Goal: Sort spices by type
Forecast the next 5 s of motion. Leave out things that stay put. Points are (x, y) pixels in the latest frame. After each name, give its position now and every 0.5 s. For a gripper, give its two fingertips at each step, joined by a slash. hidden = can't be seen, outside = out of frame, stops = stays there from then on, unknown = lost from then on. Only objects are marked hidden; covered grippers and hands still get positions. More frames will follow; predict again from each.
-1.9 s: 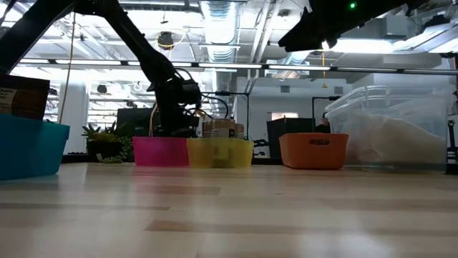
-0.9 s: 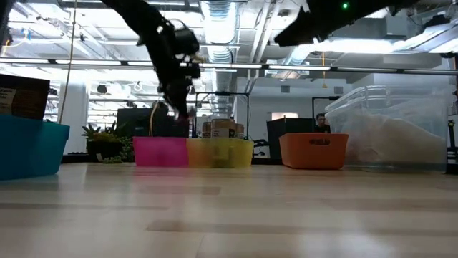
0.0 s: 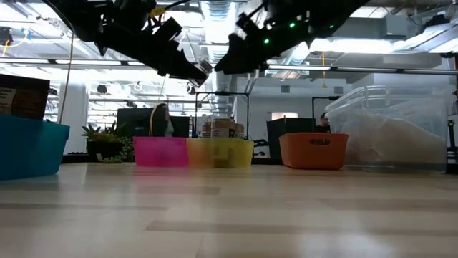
small clear jar of reddish spice: (200, 72) (200, 72) (198, 72) (197, 83) hidden hidden hidden hidden hidden hidden hidden
robot's left gripper: (202, 78)/(205, 77) (202, 79)/(205, 78) (202, 78)/(206, 76) (200, 82)/(204, 80) (195, 92)/(196, 91) (163, 80)/(158, 75) (59, 9)/outside outside outside outside outside
robot's right gripper: (215, 71)/(225, 73) (206, 67)/(216, 70) (204, 63)/(214, 66) (203, 64)/(213, 68) (207, 72)/(217, 76) (231, 99)/(239, 103) (239, 101)/(247, 107) (233, 93)/(243, 100) (231, 85)/(242, 91) (232, 83)/(243, 88) (231, 82)/(243, 87)

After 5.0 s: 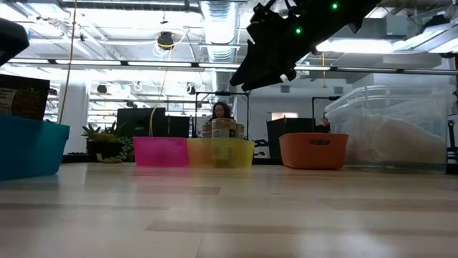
small clear jar of brown spice: hidden hidden (1, 152) (92, 112) (160, 93) (179, 115) (176, 138) hidden hidden hidden hidden
robot's left gripper: outside outside (12, 152)/outside (92, 115)/(67, 116) (169, 96)/(170, 97) (183, 107)/(189, 106) (174, 149)/(182, 149) (175, 132)/(184, 132) (173, 93)/(176, 88) (148, 65)/(146, 55) (135, 62)/(132, 52)
robot's right gripper: (231, 82)/(243, 87) (231, 81)/(242, 87) (231, 82)/(243, 87) (250, 57)/(260, 64) (261, 56)/(271, 61) (265, 54)/(275, 58) (267, 57)/(277, 60) (279, 58)/(288, 61) (310, 41)/(311, 51) (324, 53)/(323, 63) (343, 52)/(340, 64)

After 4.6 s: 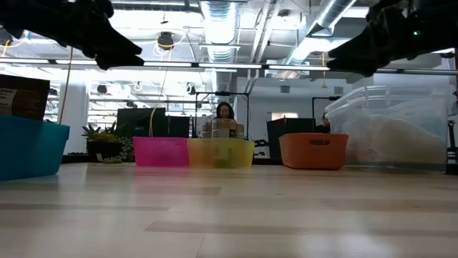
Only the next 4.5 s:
robot's left gripper: (143, 63)/(141, 53) (135, 68)/(130, 58) (127, 72)/(111, 59) (116, 83)/(95, 71) stops
robot's right gripper: (328, 53)/(327, 64) (347, 51)/(344, 63) (355, 54)/(351, 67) (355, 52)/(351, 70) stops

